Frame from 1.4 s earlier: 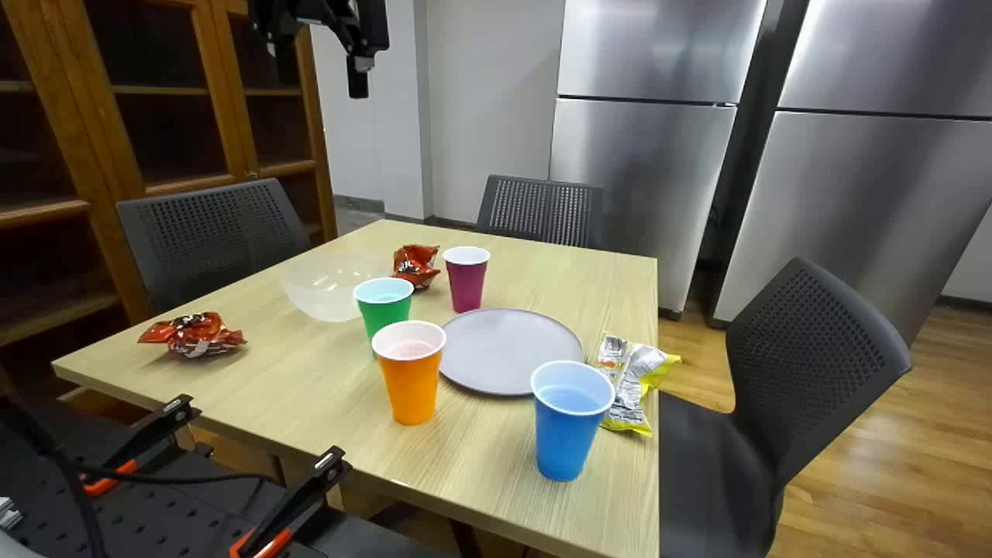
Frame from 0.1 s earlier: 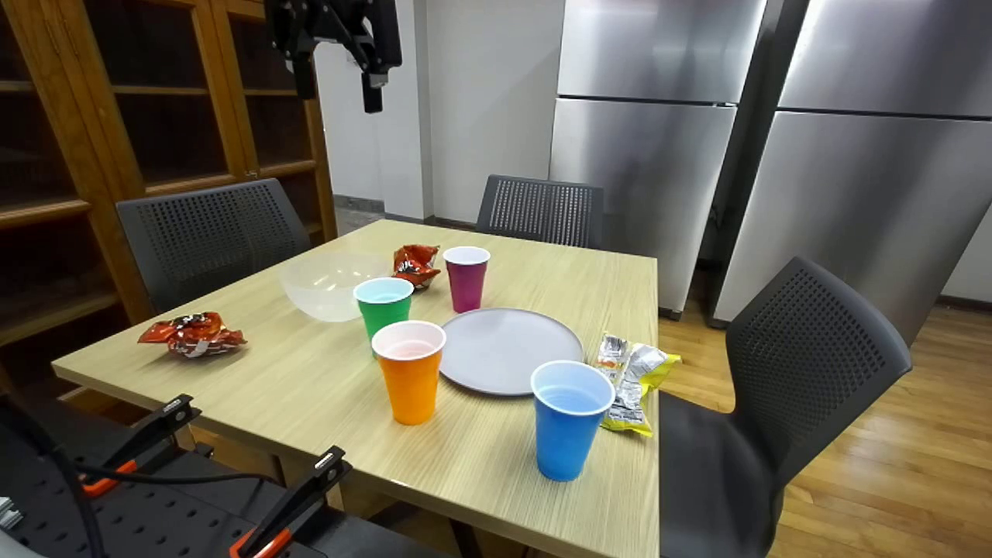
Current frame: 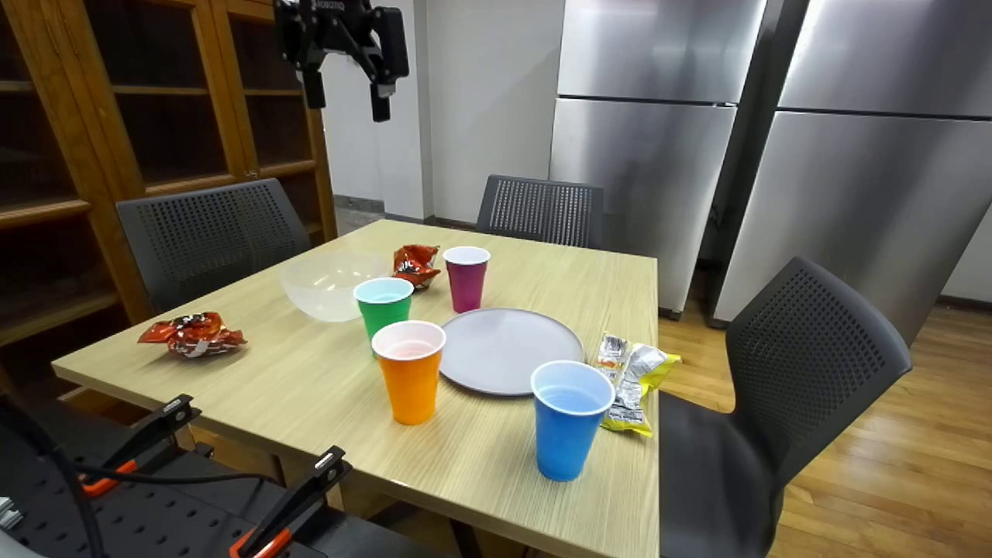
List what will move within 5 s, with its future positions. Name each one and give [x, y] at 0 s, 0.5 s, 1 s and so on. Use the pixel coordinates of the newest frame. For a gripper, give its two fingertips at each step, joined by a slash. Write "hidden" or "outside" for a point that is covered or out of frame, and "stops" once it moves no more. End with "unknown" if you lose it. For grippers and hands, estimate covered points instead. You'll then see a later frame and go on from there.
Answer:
gripper: [383, 119]/[321, 109] [407, 166]/[351, 156] [420, 208]/[368, 198] [427, 229]/[377, 221] [429, 229]/[380, 221] [426, 254]/[378, 246] [420, 273]/[377, 265] [423, 287]/[383, 279] [430, 300]/[391, 292] [422, 307]/[396, 301] [408, 306]/[405, 306]

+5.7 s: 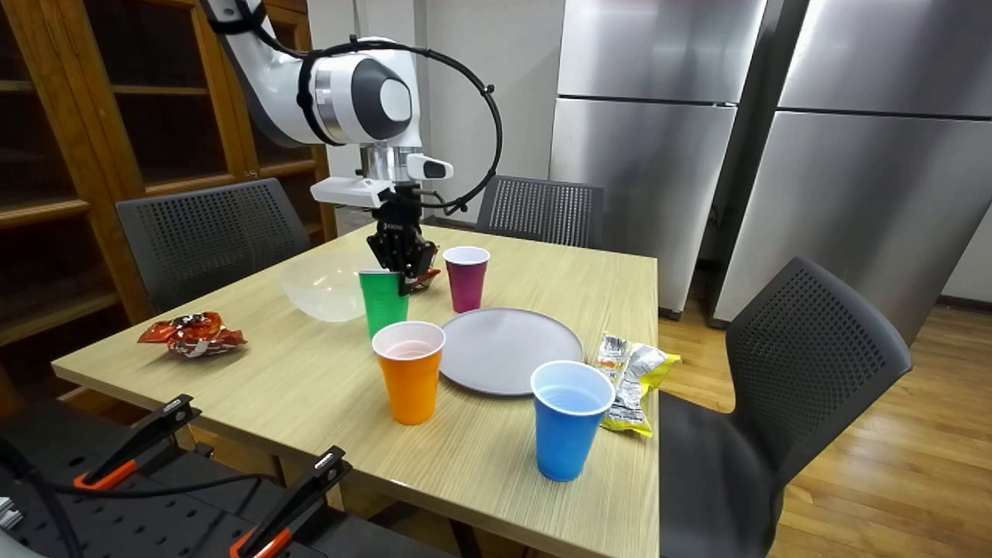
green plastic cup: [386, 307] [398, 283] [434, 268] [465, 269] [498, 269] [532, 278] [542, 294] [544, 307] [549, 313] stops
gripper: [406, 296]/[403, 295] [418, 274]/[415, 273] [452, 264]/[450, 263] [481, 266]/[479, 265] [515, 267]/[514, 266] [545, 279]/[544, 277] [555, 296]/[554, 295] [554, 308]/[553, 306] [556, 312]/[550, 304] [549, 286]/[535, 267] [512, 260]/[496, 239]

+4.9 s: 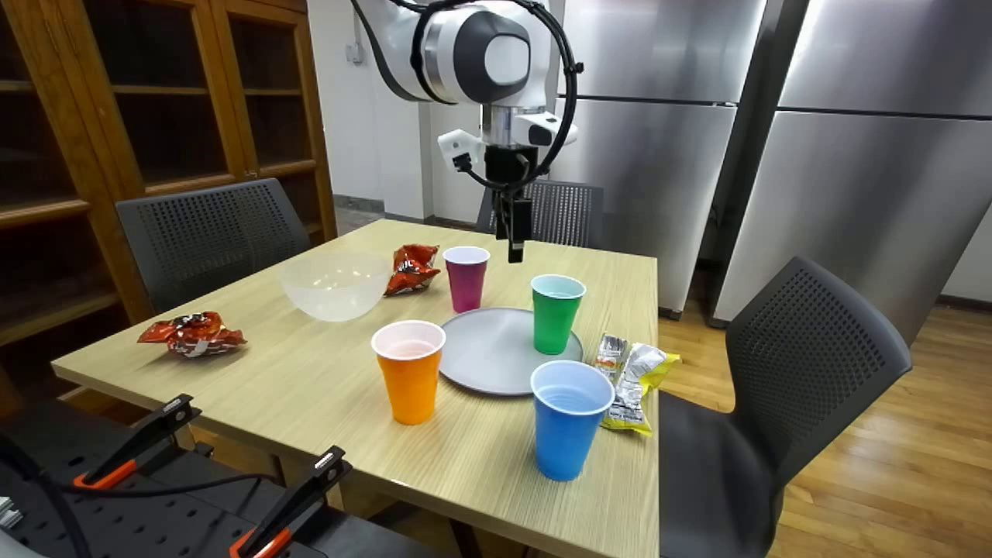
gripper: [517, 262]/[501, 241] [480, 251]/[464, 232] [471, 252]/[454, 233] [479, 260]/[464, 242] [484, 273]/[469, 255] [482, 283]/[471, 270] [478, 280]/[475, 277] [477, 275]/[476, 274] [475, 262]/[474, 261] [481, 265]/[481, 264] [490, 278]/[490, 277]

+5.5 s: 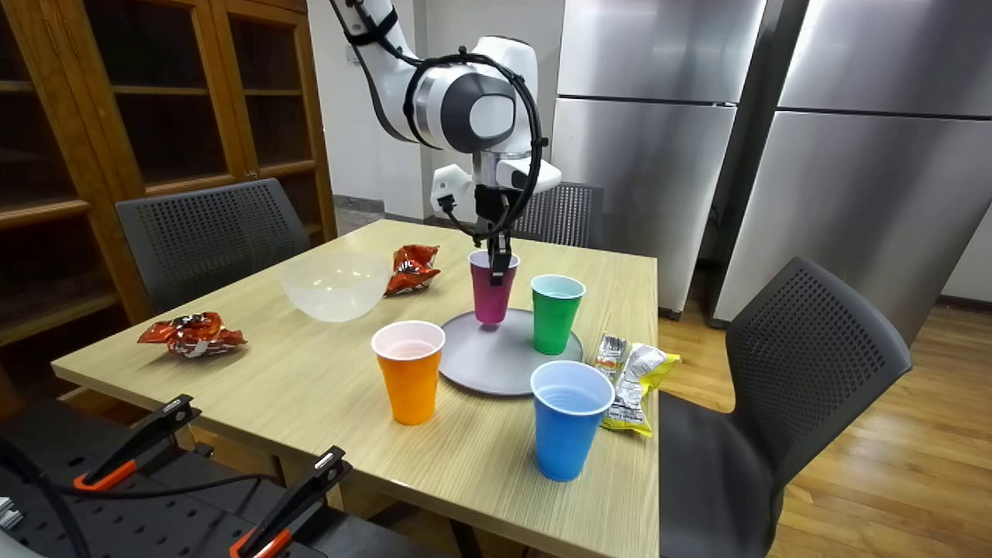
gripper: [496, 286]/[496, 285] [496, 296]/[495, 295] [498, 298]/[494, 286] [497, 277]/[488, 253] [505, 268]/[494, 243] [537, 269]/[524, 244] [550, 276]/[538, 249] [550, 280]/[537, 253] [581, 285]/[561, 257] [621, 300]/[591, 274] [642, 324]/[607, 299]

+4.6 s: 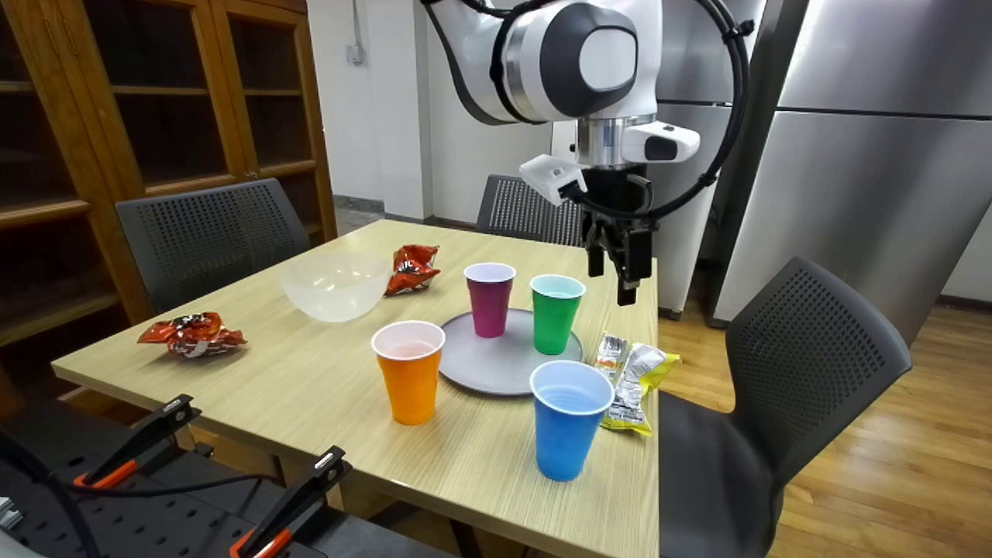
gripper: [628, 304]/[596, 279] [645, 329]/[609, 304] [666, 348]/[624, 326] [684, 361]/[633, 345] [684, 364]/[632, 348] [674, 367]/[623, 351] [664, 373]/[613, 358] [653, 377]/[600, 361] [650, 379]/[597, 362] [650, 378]/[597, 360] [638, 379]/[609, 369]

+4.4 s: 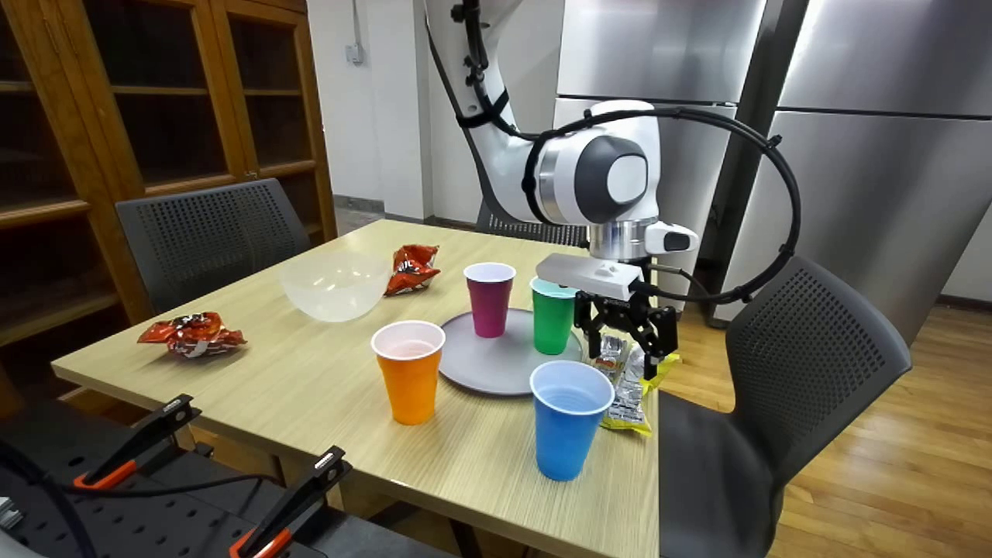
yellow and silver snack bag: [631, 383] [631, 383] [632, 384] [635, 381] [649, 366] [645, 328] [632, 281] [606, 245] [556, 228] [499, 220] [451, 219]
gripper: [649, 378]/[596, 361] [641, 379]/[606, 367] [625, 376]/[621, 374] [625, 375]/[624, 375] [646, 356]/[645, 355] [645, 316]/[645, 316] [630, 268]/[629, 268] [603, 233]/[603, 233] [551, 217]/[550, 217] [493, 209]/[493, 209] [449, 207]/[448, 207]

